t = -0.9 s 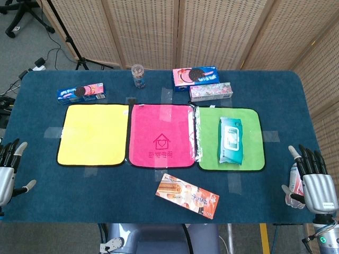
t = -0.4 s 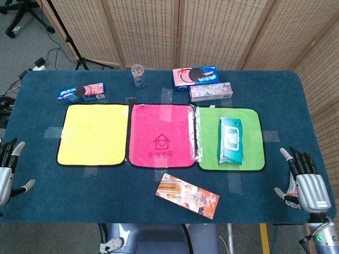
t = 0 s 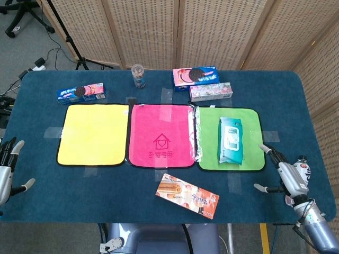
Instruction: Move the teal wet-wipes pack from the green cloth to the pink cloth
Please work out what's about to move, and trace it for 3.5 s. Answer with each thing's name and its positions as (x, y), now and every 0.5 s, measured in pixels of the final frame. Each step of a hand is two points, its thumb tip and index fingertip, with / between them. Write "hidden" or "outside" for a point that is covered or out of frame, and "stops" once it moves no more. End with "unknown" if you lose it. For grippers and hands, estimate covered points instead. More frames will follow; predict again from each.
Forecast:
teal wet-wipes pack: (231, 141) (231, 141) (231, 141) (218, 140) (195, 142) (177, 143) (168, 142) (165, 139)
left robot hand: (34, 179)/(23, 141) (33, 179)/(22, 141) (33, 179)/(21, 141) (32, 179)/(21, 141) (30, 178)/(16, 140) stops
right robot hand: (255, 185)/(260, 146) (263, 151)/(252, 135) (256, 150)/(247, 137) (234, 150)/(224, 137) (210, 151)/(201, 137) (191, 152)/(182, 138) (180, 149)/(172, 135) (175, 144)/(168, 128)

